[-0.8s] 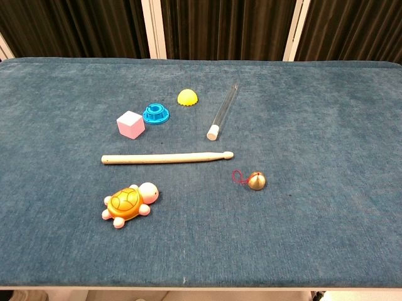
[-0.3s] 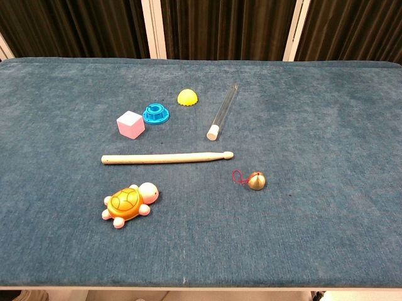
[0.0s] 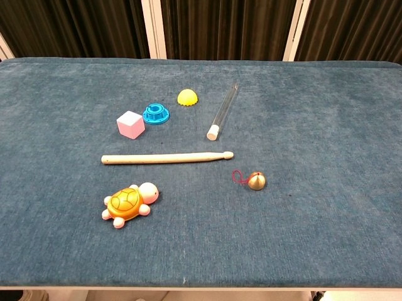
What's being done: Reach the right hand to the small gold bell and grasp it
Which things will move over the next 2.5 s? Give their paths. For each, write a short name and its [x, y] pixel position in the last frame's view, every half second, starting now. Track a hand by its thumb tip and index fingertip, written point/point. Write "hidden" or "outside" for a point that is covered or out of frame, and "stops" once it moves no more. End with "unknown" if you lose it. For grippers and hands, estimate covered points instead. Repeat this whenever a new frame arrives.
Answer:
small gold bell with red string: [256, 181] [256, 181] [256, 181] [256, 181] [254, 177] [251, 172]
right robot hand: outside [387, 186]/[346, 125] [313, 183]/[287, 146] [266, 184]/[251, 162] [260, 186]/[249, 166] [254, 182]/[246, 164]

